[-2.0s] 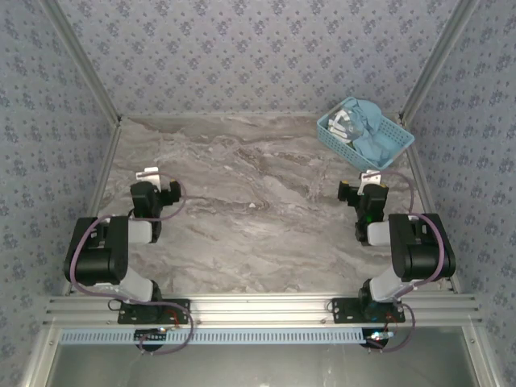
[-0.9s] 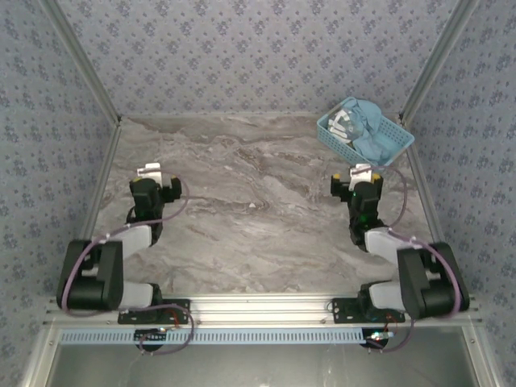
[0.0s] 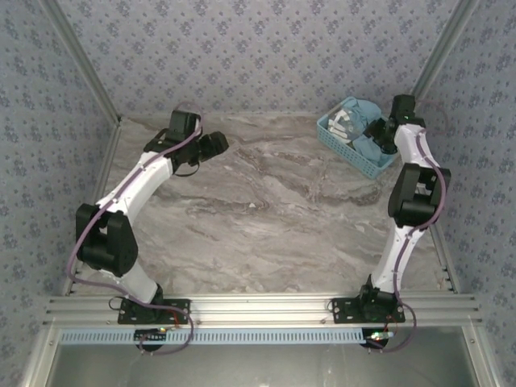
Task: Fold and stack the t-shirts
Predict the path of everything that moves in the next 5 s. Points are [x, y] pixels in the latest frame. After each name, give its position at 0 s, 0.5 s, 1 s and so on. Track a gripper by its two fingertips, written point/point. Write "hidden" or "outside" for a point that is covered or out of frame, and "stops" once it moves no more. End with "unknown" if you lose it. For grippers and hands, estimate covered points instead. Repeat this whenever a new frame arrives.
light blue t-shirt: [360, 131] [360, 131] [361, 131] [365, 101] [280, 137] [230, 210] [230, 210] [233, 208] [240, 200] [257, 188] [277, 231]
robot's left gripper: [204, 154]/[222, 144] [213, 156]/[229, 147] [212, 154]/[227, 146] [206, 153]/[222, 145] [178, 156]/[194, 146] [162, 174]/[179, 166] [205, 246]/[225, 251] [211, 250]/[211, 250] [199, 202]/[199, 202] [207, 192]/[207, 192] [223, 267]/[239, 265]
robot's right gripper: [369, 134]/[381, 144] [358, 145]/[363, 149] [369, 127]/[370, 127] [373, 27]/[373, 27] [268, 28]/[268, 28] [218, 169]/[233, 171] [304, 200]/[319, 206] [296, 220]/[310, 226] [297, 205]/[297, 206] [315, 156]/[315, 157] [342, 194]/[342, 194]

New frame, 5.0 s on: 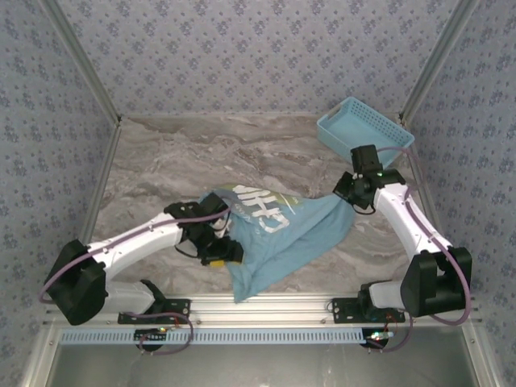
light blue t-shirt: [278, 234] [273, 236] [274, 235] [269, 220] [258, 189] [248, 158] [235, 156] [234, 185] [228, 189] stops
robot's left gripper: [223, 264]/[239, 262] [224, 237]/[239, 232] [245, 265]/[247, 265] [208, 222]/[208, 222] [173, 154]/[173, 154] [108, 111]/[108, 111] [116, 51]/[116, 51] [156, 119]/[167, 109] [141, 198]/[152, 187] [151, 256]/[161, 245] [151, 254]/[159, 245]
robot's right gripper: [343, 194]/[343, 194] [344, 195]/[344, 195] [341, 196]/[342, 196] [348, 171]/[348, 171] [347, 127]/[348, 127] [371, 96]/[371, 97] [333, 65]/[334, 65] [290, 118]/[301, 124] [300, 155]/[311, 160] [315, 226]/[325, 230] [320, 227]/[326, 229]

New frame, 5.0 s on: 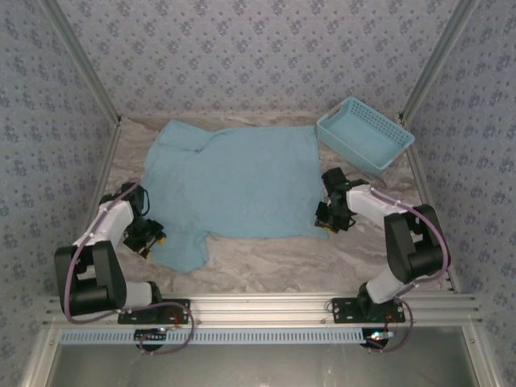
robot's left gripper: [151, 253]/[159, 245] [155, 241]/[155, 241] [154, 223]/[154, 223] [154, 234]/[158, 231] [156, 242]/[159, 239] stops
robot's right gripper: [320, 226]/[326, 229] [326, 207]/[327, 208] [326, 189]/[327, 189] [329, 194]/[336, 198] [327, 205]/[332, 207] [325, 202]/[326, 202] [329, 205]/[329, 205] [335, 237]/[340, 240] [329, 233]/[336, 243] [328, 236]/[332, 247] [325, 235]/[330, 248]

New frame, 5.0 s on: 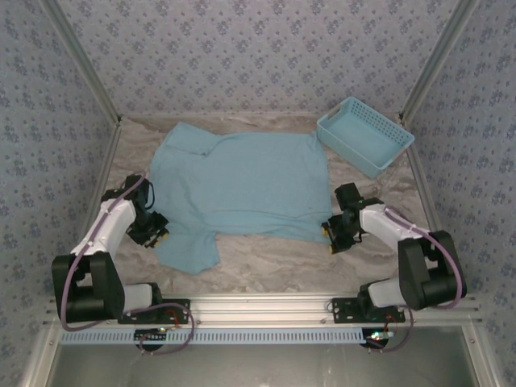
light blue t-shirt: [236, 191] [239, 193] [239, 190] [240, 182] [245, 172] [246, 171] [246, 169] [241, 164] [237, 160] [219, 130] [215, 155]
robot's left gripper: [159, 242]/[163, 239] [153, 256]/[163, 247] [170, 243]/[170, 243] [165, 212]/[165, 212] [182, 178]/[183, 177] [175, 215]/[184, 207] [185, 215]/[192, 208] [188, 214]/[188, 214] [150, 148]/[150, 148] [52, 107]/[52, 107] [79, 66]/[79, 66]
robot's right gripper: [325, 235]/[330, 248] [337, 227]/[338, 227] [337, 218]/[337, 218] [340, 208]/[340, 208] [344, 194]/[344, 195] [342, 192]/[343, 193] [341, 196]/[341, 197] [341, 197]/[341, 197] [331, 139]/[331, 140] [366, 98]/[367, 98] [335, 72]/[335, 72]

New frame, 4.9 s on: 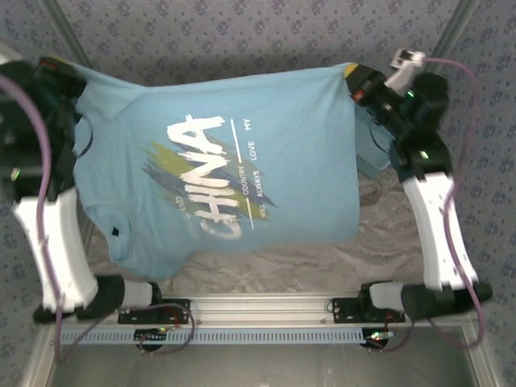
light blue t-shirt: [217, 166] [210, 113] [219, 98] [223, 173] [227, 175] [233, 179] [236, 183] [234, 184] [232, 186] [232, 179] [232, 173]
robot's left gripper: [59, 65]/[59, 65] [78, 37]/[78, 37] [112, 115]/[112, 115] [178, 241]/[178, 241] [184, 254]/[184, 254] [183, 253]/[183, 253] [176, 270]/[184, 253] [176, 218]/[179, 212] [159, 216]/[161, 211] [159, 193]/[163, 184] [162, 254]/[169, 243]
robot's right gripper: [349, 69]/[350, 69] [324, 42]/[324, 42] [329, 81]/[329, 81] [313, 189]/[314, 190] [328, 204]/[329, 204] [339, 209]/[340, 210] [346, 208]/[353, 213] [323, 194]/[328, 197] [298, 190]/[305, 193] [300, 174]/[307, 178] [309, 179]/[320, 185]

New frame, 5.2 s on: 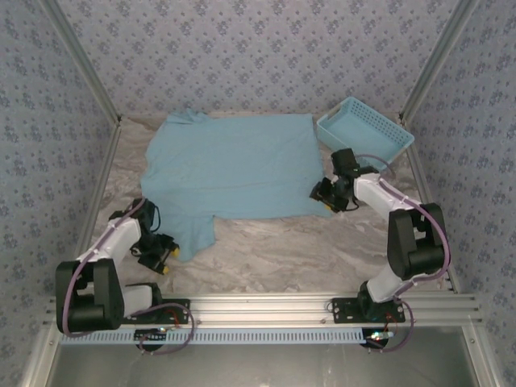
light blue t-shirt: [231, 173] [231, 174] [231, 175] [230, 177] [229, 184] [230, 185] [234, 175] [233, 172] stops
robot's left gripper: [167, 269]/[174, 257] [171, 260]/[173, 256] [169, 255]/[169, 255] [161, 256]/[161, 256] [156, 266]/[156, 266] [155, 224]/[155, 224] [159, 181]/[159, 181] [159, 166]/[159, 166] [162, 161]/[162, 161] [164, 158]/[164, 158] [165, 155]/[165, 155]
robot's right gripper: [314, 198]/[325, 205] [321, 207]/[331, 215] [325, 213]/[333, 220] [329, 215]/[329, 216] [333, 232]/[333, 233] [331, 224]/[331, 224] [327, 198]/[328, 199] [326, 182]/[326, 182] [324, 181]/[325, 182] stops

